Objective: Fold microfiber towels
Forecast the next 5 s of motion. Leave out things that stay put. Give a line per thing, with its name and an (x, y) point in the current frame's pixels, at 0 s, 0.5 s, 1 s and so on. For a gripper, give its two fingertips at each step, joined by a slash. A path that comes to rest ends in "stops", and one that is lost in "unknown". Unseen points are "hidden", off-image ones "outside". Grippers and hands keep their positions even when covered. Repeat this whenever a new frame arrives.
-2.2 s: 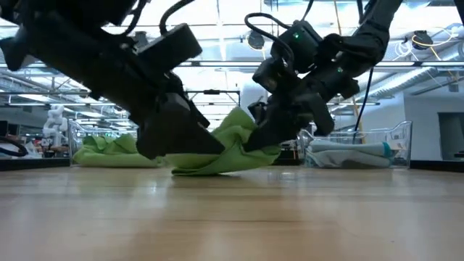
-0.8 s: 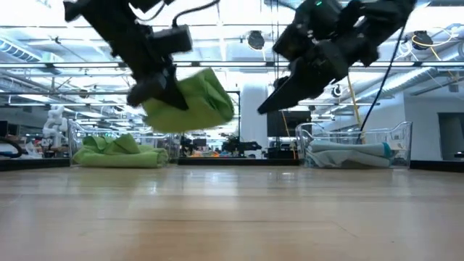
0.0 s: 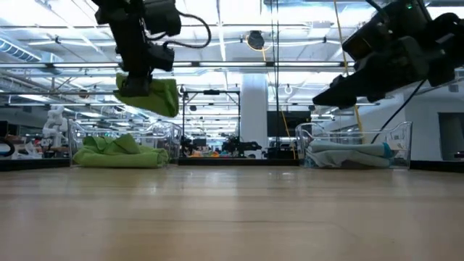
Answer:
green microfiber towel: (149, 95) (135, 116) (130, 126) (127, 133) (124, 137) (122, 138) (121, 141) stops
robot's left gripper: (147, 94)/(147, 94) (132, 113)/(132, 114) (128, 126)/(128, 127) (132, 129)/(128, 137) (124, 130)/(120, 138) (129, 115)/(132, 117) (106, 140)/(107, 140) (116, 132)/(117, 132) (135, 71)/(135, 71) (156, 53)/(156, 53) (161, 75)/(161, 75)
robot's right gripper: (326, 92)/(314, 100) (336, 82)/(322, 92) (335, 75)/(320, 86) (336, 78)/(321, 88) (336, 78)/(321, 88) (337, 80)/(322, 90) (337, 80)/(322, 90) (337, 80)/(322, 91) (327, 66)/(320, 72) (323, 55)/(322, 56) (329, 63)/(329, 63)

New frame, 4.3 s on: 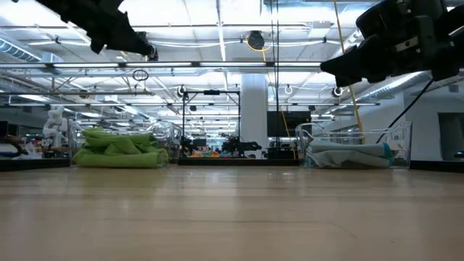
robot's left gripper: (150, 54)/(150, 54) (154, 72)/(155, 72) (178, 78)/(178, 78) (208, 75)/(208, 75) (185, 74)/(185, 74) (178, 78)/(178, 77) (174, 80)/(174, 80) (143, 76)/(143, 76) (121, 45)/(121, 45) (106, 40)/(106, 40) (106, 52)/(105, 52)
robot's right gripper: (322, 65)/(321, 65) (328, 63)/(328, 63) (332, 69)/(332, 69) (343, 77)/(343, 77) (345, 73)/(345, 73) (345, 73)/(345, 73) (345, 74)/(345, 74) (345, 73)/(345, 73) (344, 71)/(344, 71) (350, 75)/(350, 75) (360, 60)/(360, 60)

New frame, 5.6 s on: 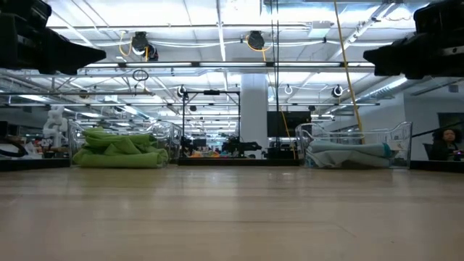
robot's left gripper: (106, 55)/(106, 55) (106, 56)/(106, 56) (106, 56)/(106, 56) (108, 56)/(107, 56) (117, 70)/(117, 70) (119, 72)/(119, 72) (117, 70)/(116, 70) (117, 70)/(116, 70) (117, 70)/(117, 70) (118, 55)/(118, 54) (114, 78)/(114, 78)

